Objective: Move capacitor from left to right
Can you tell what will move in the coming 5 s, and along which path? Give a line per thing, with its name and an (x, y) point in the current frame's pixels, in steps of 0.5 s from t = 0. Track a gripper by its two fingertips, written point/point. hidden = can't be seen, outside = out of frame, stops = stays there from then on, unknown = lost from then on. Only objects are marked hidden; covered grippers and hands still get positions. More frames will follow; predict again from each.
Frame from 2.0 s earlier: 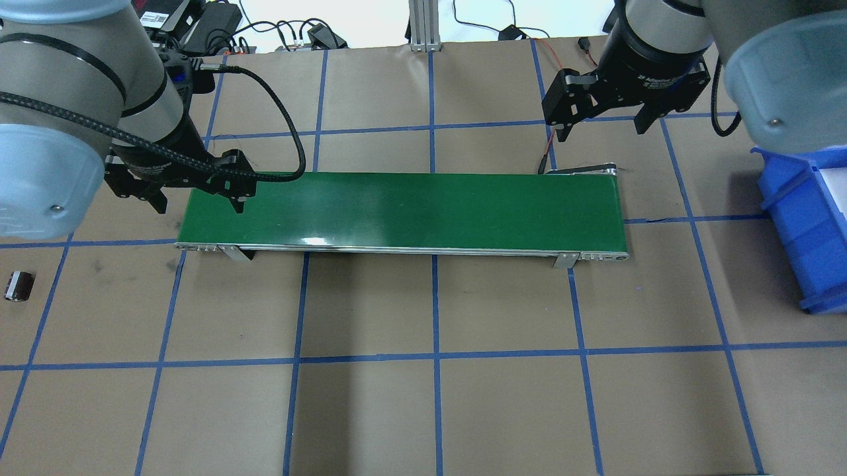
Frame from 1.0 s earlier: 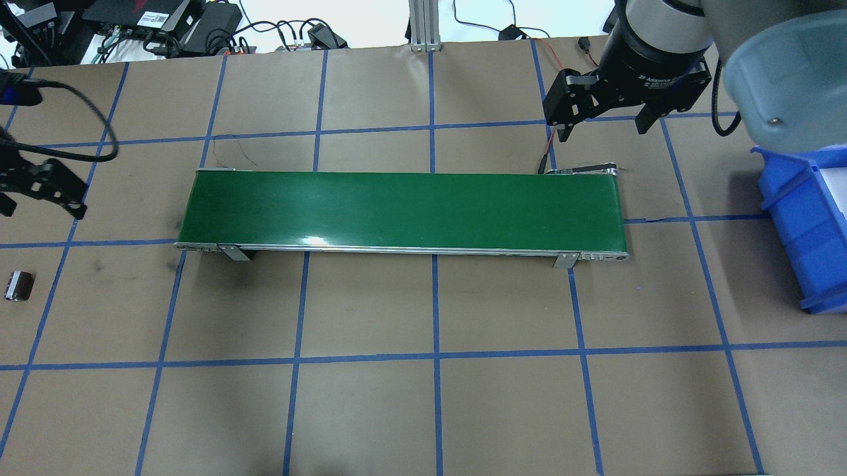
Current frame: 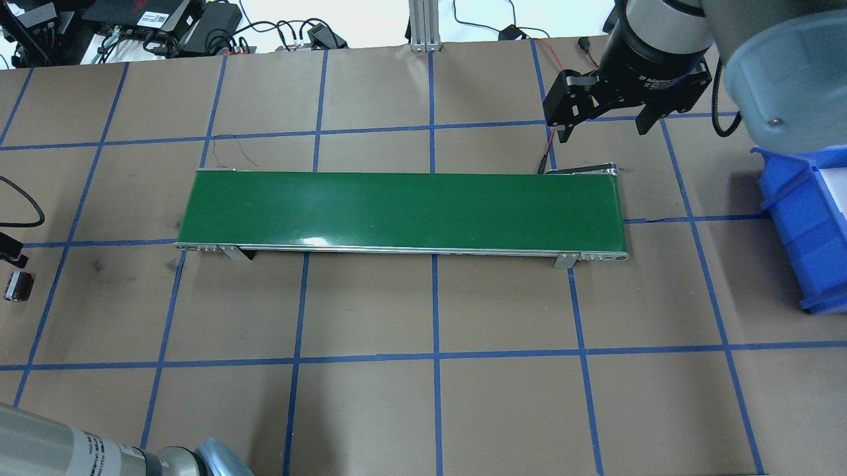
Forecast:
small dark capacitor: (20, 286) (20, 286) (20, 286) (20, 286) (33, 243) (73, 198) (180, 184) (201, 201) (216, 205) (239, 205) (263, 205)
robot's left gripper: outside/(19, 262) outside/(36, 279) outside/(37, 291) (9, 297)/(26, 295) outside/(8, 268) (69, 196)/(87, 198) (173, 189)/(191, 190) (195, 209)/(212, 207) (197, 211)/(225, 206) (183, 197)/(236, 192) (128, 198)/(193, 195)
robot's right gripper: (563, 136)/(635, 129) (563, 136)/(635, 129) (563, 136)/(635, 129) (563, 136)/(635, 129) (563, 137)/(635, 130) (562, 133)/(634, 126) (555, 138)/(624, 132) (554, 143)/(620, 138) (554, 147)/(619, 142) stops

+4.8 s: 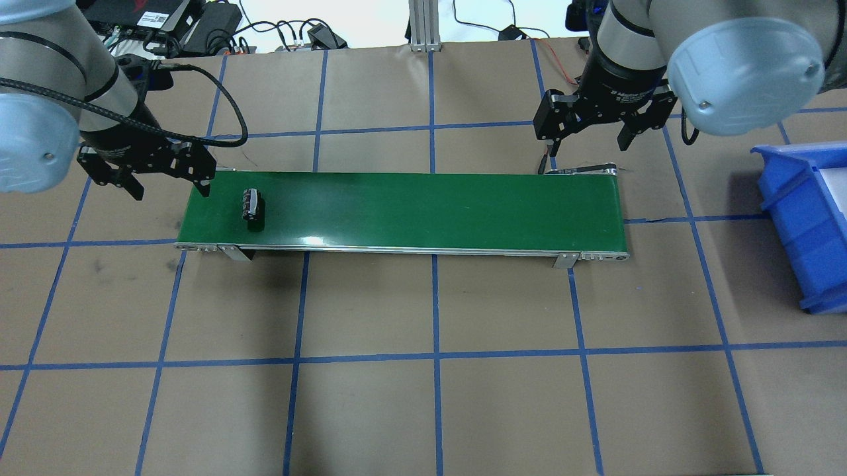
small dark capacitor: (251, 205) (274, 205) (296, 206) (318, 206) (343, 206) (368, 206) (392, 207) (416, 208) (440, 208) (462, 208) (483, 209)
robot's left gripper: (147, 195)/(208, 192) (124, 199)/(190, 197) (128, 202)/(193, 199) (129, 202)/(194, 200) (131, 202)/(195, 200) (131, 202)/(195, 200) (132, 202)/(196, 200) (131, 201)/(196, 199) (132, 201)/(196, 199) (128, 200)/(192, 198) (122, 199)/(188, 197)
robot's right gripper: (554, 151)/(619, 146) (547, 154)/(609, 149) (536, 162)/(590, 159) (546, 176)/(596, 178) (547, 177)/(597, 179) (544, 175)/(594, 178) (536, 176)/(586, 180) (534, 177)/(584, 181) (533, 179)/(583, 182) (519, 182)/(569, 184) (513, 185)/(562, 186)

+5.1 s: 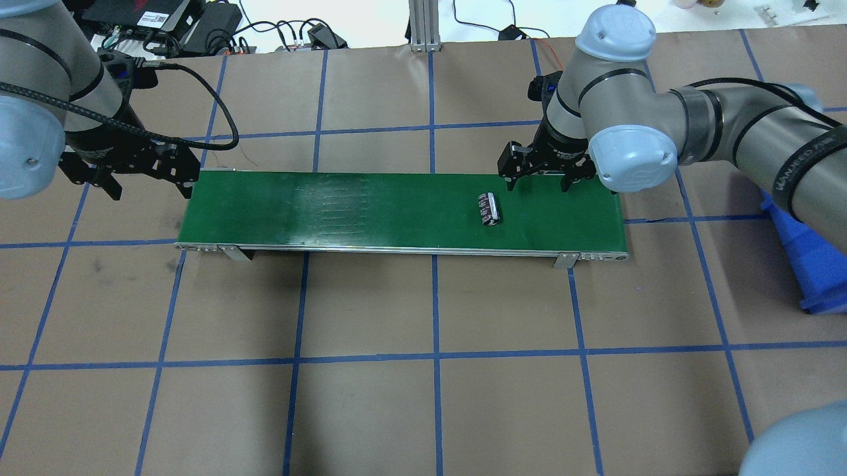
small dark capacitor: (490, 209) (512, 209) (535, 209) (570, 190) (605, 171) (756, 144) hidden hidden hidden (846, 209) (846, 210)
robot's left gripper: (122, 195)/(187, 194) (127, 193)/(191, 192) (130, 192)/(193, 191) (132, 195)/(195, 194) (133, 195)/(195, 194) (133, 194)/(195, 195) (135, 195)/(197, 196) (144, 199)/(205, 193) (166, 195)/(226, 186) (174, 194)/(235, 184) (173, 197)/(234, 188)
robot's right gripper: (512, 185)/(561, 187) (511, 188)/(561, 191) (511, 198)/(559, 199) (542, 218)/(561, 217) (594, 175)/(613, 174) (749, 148)/(770, 144) outside outside (845, 215)/outside outside outside

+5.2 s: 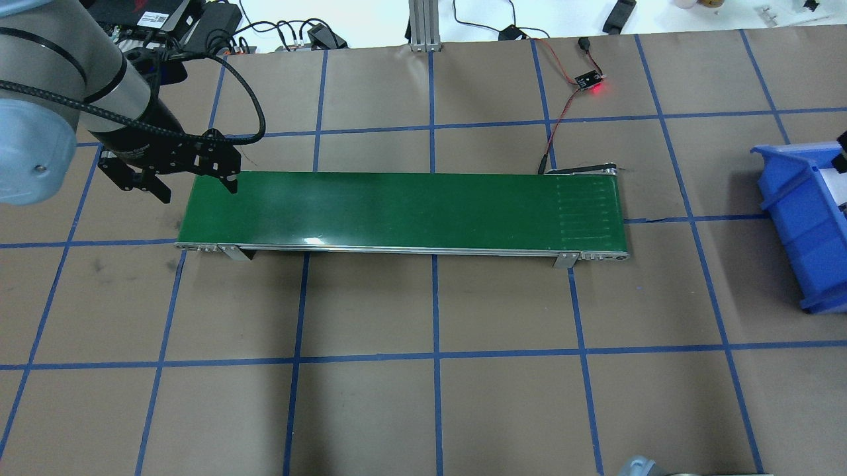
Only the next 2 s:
robot's right gripper: (843, 166)/outside (710, 134)/(781, 122) (616, 137)/(688, 124) stops

